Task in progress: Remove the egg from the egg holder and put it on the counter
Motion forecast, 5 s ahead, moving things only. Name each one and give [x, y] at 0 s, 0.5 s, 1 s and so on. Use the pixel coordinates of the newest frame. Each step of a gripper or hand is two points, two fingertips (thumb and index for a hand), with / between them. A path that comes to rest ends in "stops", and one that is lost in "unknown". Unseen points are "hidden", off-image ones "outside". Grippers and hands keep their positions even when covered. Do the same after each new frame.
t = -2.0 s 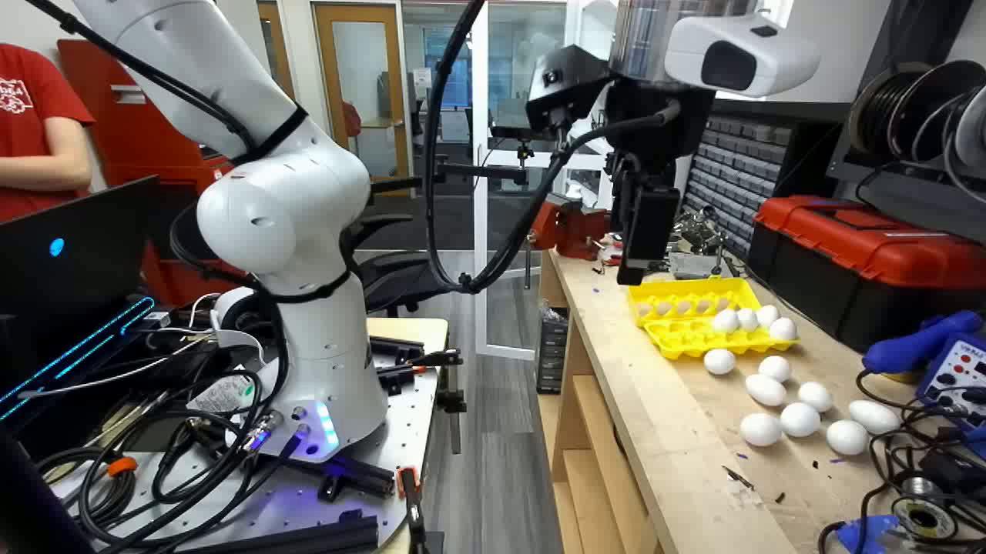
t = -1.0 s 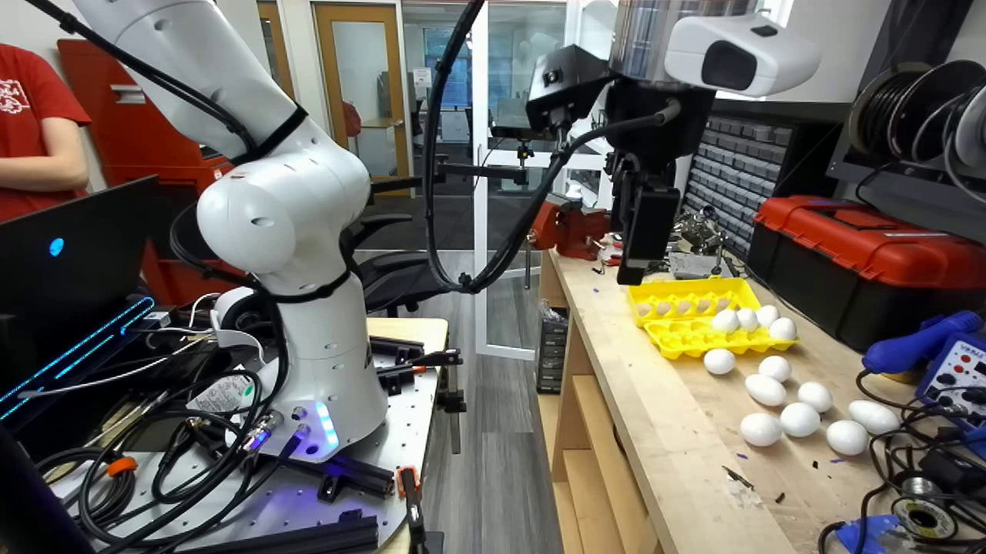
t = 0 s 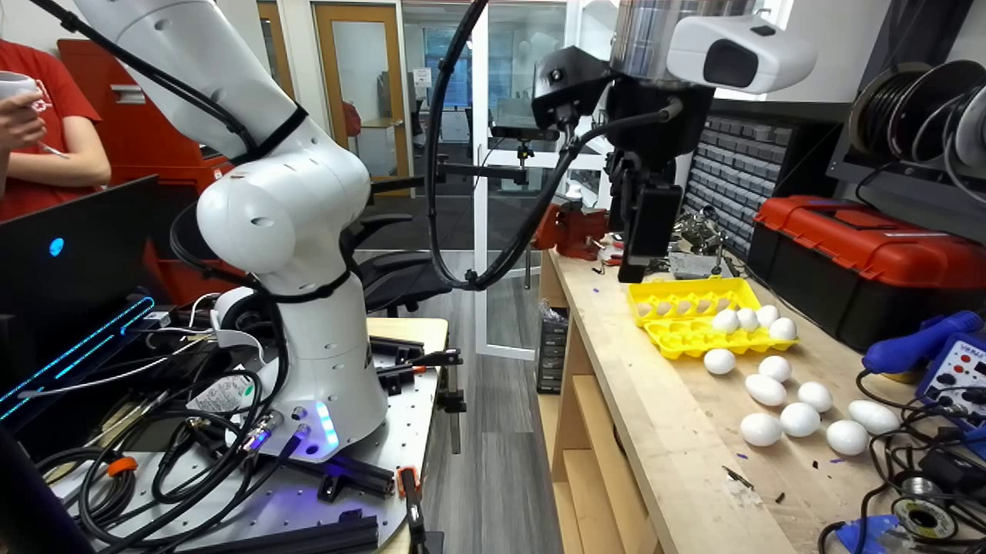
human hand holding controller: [22, 91]/[42, 94] [53, 94]/[76, 97] [84, 96]/[111, 101] [44, 73]/[75, 72] [65, 86]/[94, 87] [105, 109]/[131, 112] [136, 131]/[161, 133] [136, 128]/[162, 130] [125, 119]/[153, 122] [123, 125]/[151, 129] [124, 132]/[151, 136]
gripper: [630, 281]/[617, 233] [672, 174]/[646, 155] [687, 150]/[659, 137] [697, 153]/[669, 139] [696, 154]/[668, 140] [688, 176]/[659, 164] [695, 210]/[667, 198] [707, 231]/[681, 217] [715, 235]/[688, 220] [713, 240]/[687, 225] [713, 261]/[687, 244]

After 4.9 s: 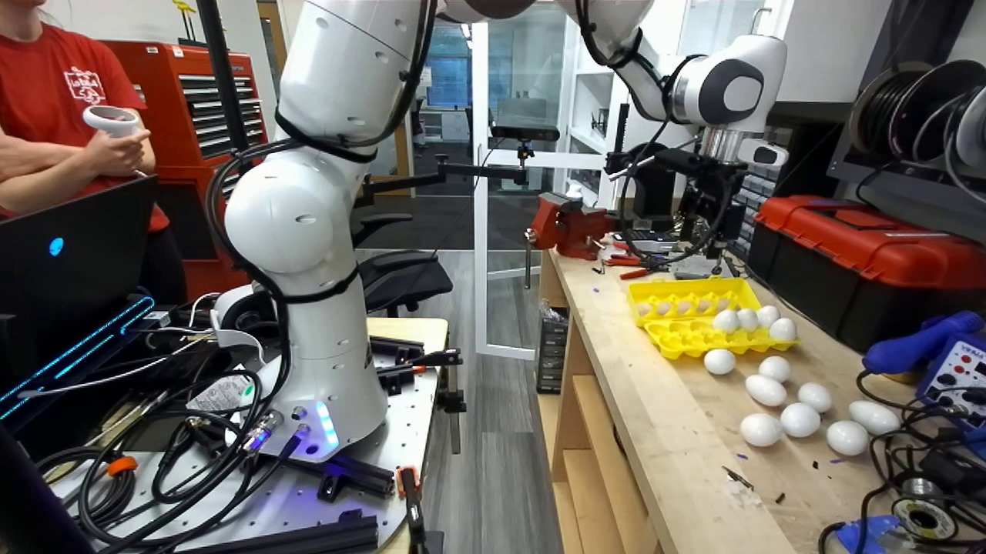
white egg: [726, 323] [726, 323] [726, 323] [726, 323] [726, 323] [730, 322] [733, 322] [758, 309] [787, 305] [781, 311] [762, 322]
human hand holding controller: [122, 129]/[149, 134] [136, 148]/[164, 151] [146, 166]/[173, 168] [142, 174]/[168, 178] [136, 180]/[161, 186] [119, 166]/[145, 171] [102, 152]/[129, 157] [70, 131]/[100, 135] [42, 126]/[71, 132] [19, 131]/[45, 139] [6, 146]/[27, 157]
gripper: [712, 258]/[686, 242] [724, 278]/[697, 261] [735, 294]/[708, 276] [743, 310]/[715, 291] [746, 322]/[719, 302] [737, 329]/[720, 315] [743, 326]/[729, 316] [771, 312]/[755, 302] [802, 311]/[785, 301] [810, 317]/[792, 308] [777, 323]/[762, 315]

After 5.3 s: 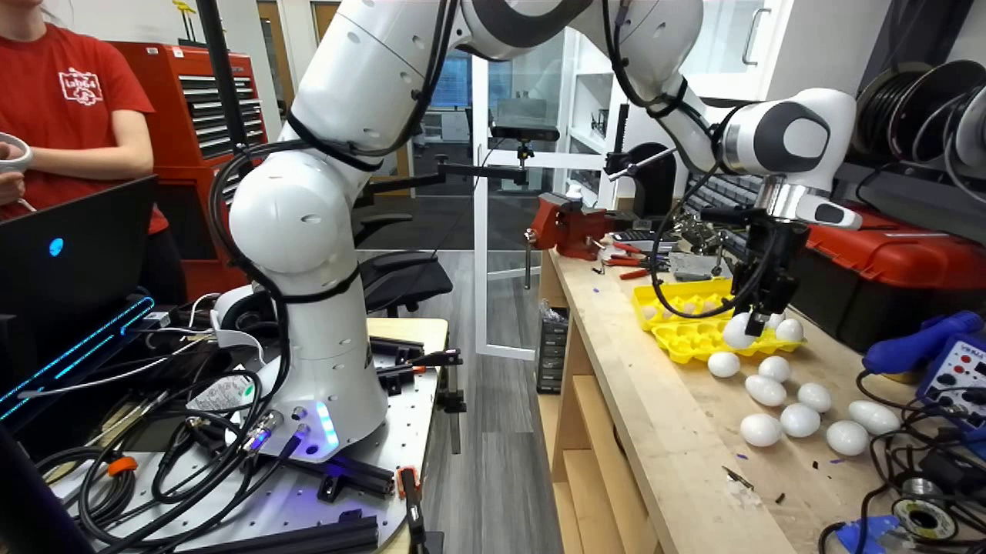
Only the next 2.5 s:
white egg: [741, 331] [714, 355] [704, 366] [707, 383] [722, 392] [727, 391]
human hand holding controller: [5, 162]/[23, 175] [10, 177]/[32, 192] [9, 195]/[32, 208] [8, 193]/[27, 207] [4, 168]/[25, 182] [5, 151]/[32, 162]
gripper: [753, 335]/[739, 326] [722, 362]/[711, 353] [714, 373]/[704, 363] [706, 387]/[698, 376] [723, 387]/[707, 366] unknown

